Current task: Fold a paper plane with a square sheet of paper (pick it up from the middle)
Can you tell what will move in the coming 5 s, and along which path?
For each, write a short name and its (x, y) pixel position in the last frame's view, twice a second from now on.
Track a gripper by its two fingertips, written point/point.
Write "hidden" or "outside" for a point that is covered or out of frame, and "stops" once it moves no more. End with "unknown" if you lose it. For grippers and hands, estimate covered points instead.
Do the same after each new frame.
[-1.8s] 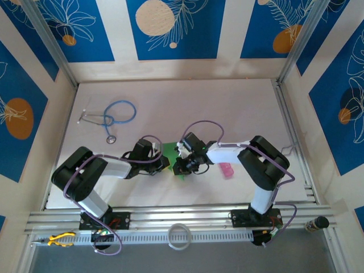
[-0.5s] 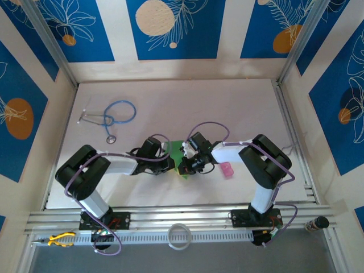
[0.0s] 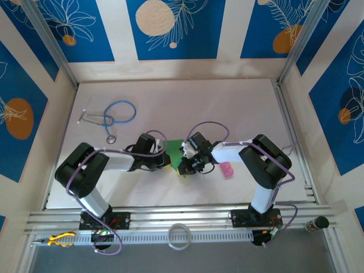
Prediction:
green folded paper: (177, 156) (174, 154) (169, 151) (169, 151) (169, 151) (170, 153) stops
robot's left gripper: (170, 162)/(171, 162) (166, 159)/(166, 159) (162, 156)/(163, 156) (162, 156)/(163, 156) (161, 156)/(162, 156) (155, 153)/(155, 153) (153, 151)/(153, 151) (153, 154)/(156, 152) stops
robot's right gripper: (180, 173)/(180, 173) (180, 173)/(180, 173) (181, 173)/(181, 173) (173, 161)/(174, 161) (177, 166)/(177, 166) (177, 166)/(177, 166) (179, 167)/(181, 166) (177, 155)/(181, 155) (178, 156)/(182, 156) (178, 157)/(180, 157) (178, 157)/(179, 157)

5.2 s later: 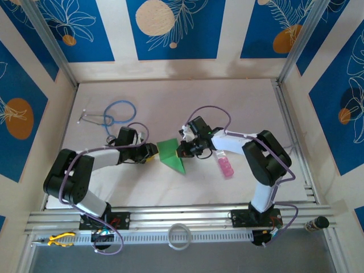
green folded paper: (171, 155) (172, 154) (172, 153) (173, 153) (173, 152) (173, 153) (173, 153) (169, 154) (166, 154) (163, 155) (162, 156)
robot's left gripper: (154, 156)/(158, 152) (155, 156)/(160, 152) (159, 154)/(163, 150) (161, 153)/(164, 150) (162, 153)/(165, 149) (163, 151)/(164, 150) (163, 149)/(163, 149) (159, 148)/(159, 148) (156, 146)/(157, 146) stops
robot's right gripper: (178, 155)/(178, 155) (178, 153)/(178, 153) (178, 152)/(178, 152) (178, 153)/(178, 153) (178, 152)/(178, 152) (179, 153)/(179, 153) (181, 155)/(182, 155) (185, 151)/(191, 150) (189, 144)/(197, 143) (179, 157)/(186, 152) (171, 166)/(176, 158)

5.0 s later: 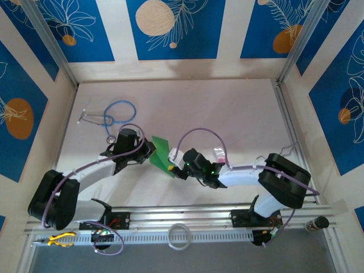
robot's left gripper: (156, 149)/(156, 148) (157, 149)/(157, 149) (156, 149)/(156, 149) (155, 150)/(156, 149) (155, 149)/(156, 149) (155, 149)/(155, 149) (150, 151)/(155, 147) (149, 152)/(153, 147) (149, 151)/(153, 147) (156, 152)/(156, 152) (159, 156)/(160, 156)
robot's right gripper: (171, 166)/(176, 158) (165, 169)/(169, 162) (170, 165)/(172, 162) (172, 163)/(173, 162) (173, 164)/(175, 162) (174, 163)/(174, 163) (173, 165)/(173, 165) (173, 165)/(173, 165) (174, 164)/(174, 164) stops

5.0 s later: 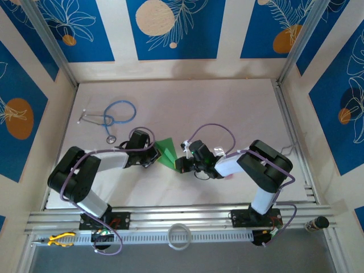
green folded paper: (167, 154) (165, 156) (164, 157) stops
robot's left gripper: (159, 156)/(160, 156) (156, 158)/(157, 158) (156, 158)/(156, 158) (155, 158)/(155, 158) (148, 156)/(154, 148) (150, 155)/(157, 147) (153, 152)/(154, 151) stops
robot's right gripper: (176, 163)/(176, 163) (176, 163)/(176, 163) (176, 164)/(176, 164) (172, 166)/(173, 166) (172, 166)/(172, 166) (172, 166)/(172, 166) (170, 166)/(172, 164) stops

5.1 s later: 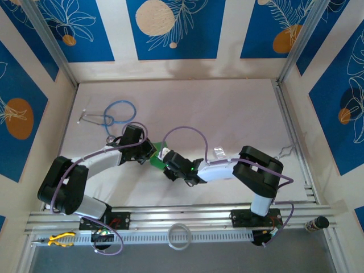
robot's left gripper: (155, 152)/(155, 151) (155, 152)/(155, 151) (155, 152)/(155, 151) (154, 152)/(156, 150) (148, 151)/(153, 145) (150, 153)/(151, 151) (154, 155)/(155, 154) (155, 158)/(155, 158) (154, 159)/(154, 159) (153, 158)/(154, 158) (160, 150)/(160, 149)

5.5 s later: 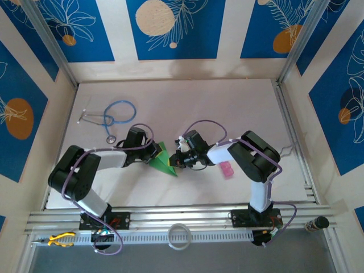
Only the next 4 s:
robot's right gripper: (169, 164)/(169, 164) (169, 164)/(169, 164) (169, 164)/(169, 164) (169, 164)/(170, 164) (169, 165)/(171, 165) (173, 168)/(175, 168) (175, 171)/(176, 171) (176, 173)/(177, 173) (177, 174)/(178, 174)

